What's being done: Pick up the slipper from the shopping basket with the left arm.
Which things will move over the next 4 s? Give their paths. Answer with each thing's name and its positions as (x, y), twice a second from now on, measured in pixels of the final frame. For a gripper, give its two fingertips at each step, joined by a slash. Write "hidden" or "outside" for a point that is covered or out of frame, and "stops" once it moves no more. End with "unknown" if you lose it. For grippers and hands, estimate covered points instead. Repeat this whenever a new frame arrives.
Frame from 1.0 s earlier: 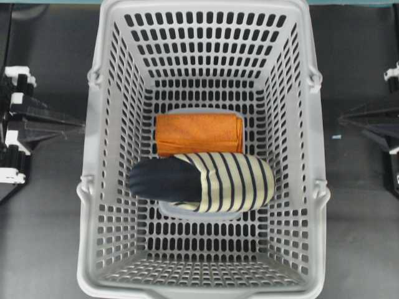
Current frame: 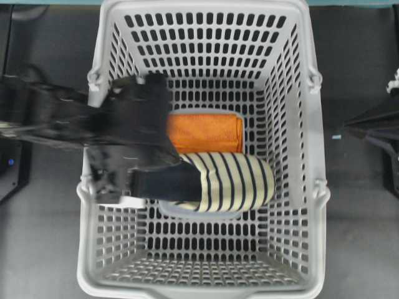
striped slipper with navy insole: (202, 182) (202, 182) (202, 182) (200, 182) (197, 176) (196, 167) (203, 163) (195, 168) (185, 178)
left gripper: (136, 118)/(128, 193) (202, 127)/(199, 207) (202, 142)/(202, 213) (200, 149)/(199, 206) (198, 143)/(195, 196) (197, 131)/(193, 186) (203, 126)/(200, 182) (200, 132)/(196, 188) (196, 142)/(189, 197)
right gripper: (343, 124)/(343, 128) (348, 125)/(348, 130) (345, 128)/(345, 131) (343, 130)/(343, 134) (345, 130)/(345, 134) (348, 128)/(348, 132) stops

